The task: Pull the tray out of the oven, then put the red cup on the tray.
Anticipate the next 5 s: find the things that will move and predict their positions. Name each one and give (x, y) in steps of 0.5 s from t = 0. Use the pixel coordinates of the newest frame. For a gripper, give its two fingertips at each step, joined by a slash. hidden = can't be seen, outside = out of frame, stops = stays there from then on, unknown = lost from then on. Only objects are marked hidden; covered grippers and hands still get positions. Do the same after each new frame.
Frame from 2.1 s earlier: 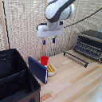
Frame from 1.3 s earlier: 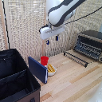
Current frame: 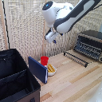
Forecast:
gripper: (61, 35)/(56, 42) (64, 37)/(59, 44) (66, 40)/(62, 47) (69, 41)/(65, 48) (74, 43)/(70, 50) (80, 43)/(76, 50) (84, 43)/(80, 49) (88, 43)/(83, 49) (87, 45)/(84, 49) (85, 45)/(85, 46) (84, 46)/(84, 46)

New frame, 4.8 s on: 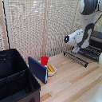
metal oven tray: (92, 45) (91, 45) (89, 46) (87, 47) (86, 48) stops
gripper: (85, 45)/(84, 46) (83, 46)/(83, 46) (79, 47)/(78, 47) (76, 49)/(76, 50) (75, 50)/(74, 52) (74, 44)/(70, 50) (73, 41)/(68, 47) (68, 43)/(62, 49) (63, 47)/(56, 51) (60, 48)/(52, 51) (57, 48)/(48, 49)

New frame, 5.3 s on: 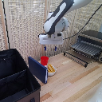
red cup: (44, 61) (44, 61) (44, 61) (44, 61) (44, 61) (46, 61) (46, 60) (48, 52) (50, 41) (56, 34) (65, 30)
gripper: (55, 50)/(47, 50) (54, 53)/(46, 52) (55, 54)/(47, 54) (56, 58)/(48, 58) (56, 63)/(47, 63) (54, 63)/(49, 63) (51, 62)/(50, 62) (50, 55)/(50, 55) (53, 44)/(53, 44) (59, 38)/(59, 38) (69, 32)/(68, 32)

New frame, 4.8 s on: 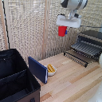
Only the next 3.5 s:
red cup: (62, 31) (70, 28) (76, 29) (79, 34) (80, 40) (81, 44) (81, 44) (82, 44)
gripper: (65, 34)/(65, 34) (73, 31)/(73, 31) (80, 31)/(79, 31) (84, 36)/(83, 36) (84, 41)/(84, 41) (85, 46)/(85, 46) (86, 45)/(84, 45) (87, 41)/(81, 40)

